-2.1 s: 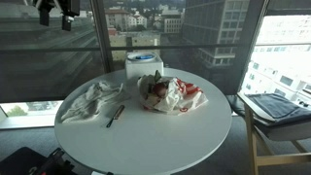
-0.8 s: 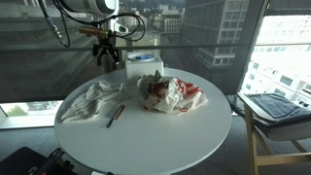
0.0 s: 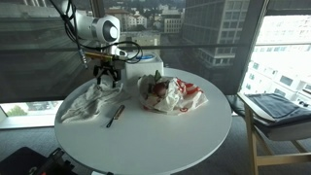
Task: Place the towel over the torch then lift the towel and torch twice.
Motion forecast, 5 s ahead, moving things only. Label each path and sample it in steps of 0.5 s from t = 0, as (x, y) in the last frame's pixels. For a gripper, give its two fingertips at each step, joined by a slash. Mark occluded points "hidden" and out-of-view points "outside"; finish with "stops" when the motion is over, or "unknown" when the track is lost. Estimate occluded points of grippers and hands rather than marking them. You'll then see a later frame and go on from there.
white towel: (91, 103) (91, 103) (91, 103) (91, 104) (91, 106) (98, 111) (113, 115) (120, 117) (122, 117) stops
gripper: (114, 88)/(100, 85) (114, 91)/(100, 88) (109, 102)/(96, 99) (105, 107)/(98, 105) (100, 107)/(99, 107) (106, 104)/(105, 104) (121, 107)/(121, 106) (130, 110)/(130, 109) (135, 114)/(133, 111) (134, 104)/(122, 100) (128, 99)/(112, 96)

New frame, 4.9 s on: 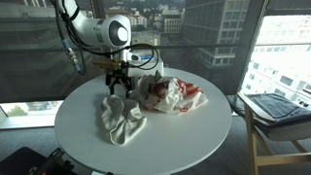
white towel: (122, 118) (122, 118) (122, 118) (122, 118) (122, 119) (121, 119) (113, 115) (104, 98) (89, 75) (86, 71) (107, 94)
gripper: (128, 98)/(113, 95) (128, 100)/(113, 98) (132, 107)/(117, 103) (133, 112)/(119, 107) (129, 114)/(122, 111) (126, 114)/(121, 112) (121, 104)/(116, 102) (111, 85)/(106, 83) (94, 56)/(90, 55) (84, 45)/(79, 45) (116, 78)/(111, 76)

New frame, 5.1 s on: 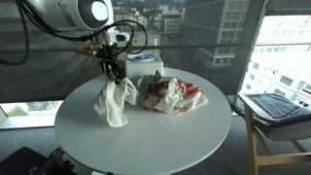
white towel: (114, 101) (116, 114) stops
gripper: (119, 86)/(114, 84) (120, 108)/(115, 105) (118, 113)/(110, 109) (113, 109)/(102, 103) (108, 116)/(97, 109) (103, 126)/(96, 120) (99, 124)/(98, 123) (109, 106)/(108, 105) (112, 102)/(109, 99) (116, 117)/(109, 110) (114, 122)/(110, 116)

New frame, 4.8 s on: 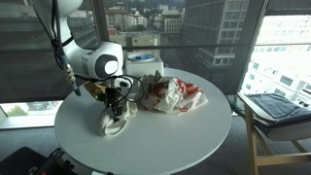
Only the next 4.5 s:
white towel: (117, 116) (115, 117) (117, 113) (120, 101) (125, 83) (129, 76) (123, 90) (120, 110) (121, 119) (121, 122)
gripper: (117, 121)/(110, 114) (111, 121)/(109, 117) (114, 112)/(111, 109) (119, 96)/(116, 93) (122, 75)/(119, 71) (126, 63)/(122, 59) (122, 81)/(117, 76) (116, 101)/(112, 97) (120, 115)/(115, 111) (125, 121)/(113, 114)

